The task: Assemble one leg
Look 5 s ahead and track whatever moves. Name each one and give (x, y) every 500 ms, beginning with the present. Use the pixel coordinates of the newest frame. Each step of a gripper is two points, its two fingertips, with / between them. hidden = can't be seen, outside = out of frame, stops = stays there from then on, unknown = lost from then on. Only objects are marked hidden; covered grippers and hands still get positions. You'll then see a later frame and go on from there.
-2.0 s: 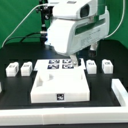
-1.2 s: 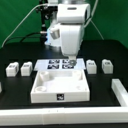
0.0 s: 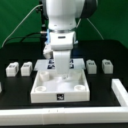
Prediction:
white square tabletop: (60, 86) (60, 86) (58, 87) (57, 87) (69, 90) (84, 94) (89, 95) stops
gripper: (64, 78)/(65, 70) (63, 79)/(63, 71) (63, 75)/(63, 74) (63, 75)/(63, 74) (67, 77)/(67, 77) (86, 83)/(86, 82) (89, 84)/(89, 83) (89, 85)/(88, 82) (89, 88)/(87, 79) (89, 88)/(88, 78) (97, 75)/(105, 67)

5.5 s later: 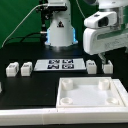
white table leg: (108, 67) (108, 67) (108, 67) (108, 67) (108, 67) (108, 67) (108, 66) (109, 65) (110, 64) (109, 58) (107, 47)
gripper: (107, 63)/(124, 59) (105, 65)/(124, 61) (103, 64)/(121, 62) (104, 62)/(121, 60) (104, 63)/(121, 61) (102, 65)/(119, 64) (102, 67)/(118, 65) (106, 66)/(114, 66) (106, 66)/(114, 65) (107, 58)/(116, 56) (100, 37)/(109, 36)

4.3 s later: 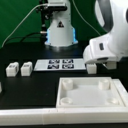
white table leg: (110, 63) (108, 51) (106, 40) (108, 44) (111, 50) (113, 58) (108, 70) (112, 77) (116, 81) (117, 82) (117, 84)
gripper: (106, 62)/(114, 61) (104, 44)/(113, 43) (100, 38)/(110, 36) (100, 38)/(111, 36) (106, 45)/(117, 43) (106, 51)/(118, 49) (98, 69)/(110, 67) (107, 71)/(119, 68) (103, 77)/(115, 75) (106, 79)/(118, 77) (110, 79)/(121, 77)

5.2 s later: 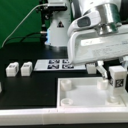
white table leg: (118, 83) (115, 85) (112, 88) (112, 89) stops
gripper: (110, 78)/(121, 76) (107, 79)/(118, 77) (104, 85)/(115, 83) (105, 85)/(116, 83) (98, 86)/(123, 81) (98, 86)/(123, 81) (99, 78)/(124, 72) (103, 79)/(127, 72) (104, 88)/(127, 81) (109, 86)/(121, 83) (109, 86)/(121, 86)

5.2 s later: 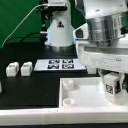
white table leg: (113, 89) (116, 89) (116, 89) (116, 89) (116, 89) (117, 88) (115, 89) (115, 90) stops
gripper: (110, 85)/(120, 87) (115, 85)/(121, 88) (107, 78)/outside (104, 81)/outside (112, 84)/outside (113, 82)/(127, 82) (109, 83)/(120, 85) (113, 82)/(119, 86) (106, 81)/outside (104, 83)/outside (107, 84)/outside

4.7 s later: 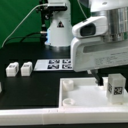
gripper: (103, 84)/outside (110, 83)/(126, 81) (109, 82)/(121, 84) (111, 81)/(116, 85) (113, 79)/(119, 86) (108, 80)/outside (105, 85)/outside (109, 84)/(126, 84) (110, 83)/(120, 86) (119, 82)/(120, 88) (114, 82)/(127, 90)

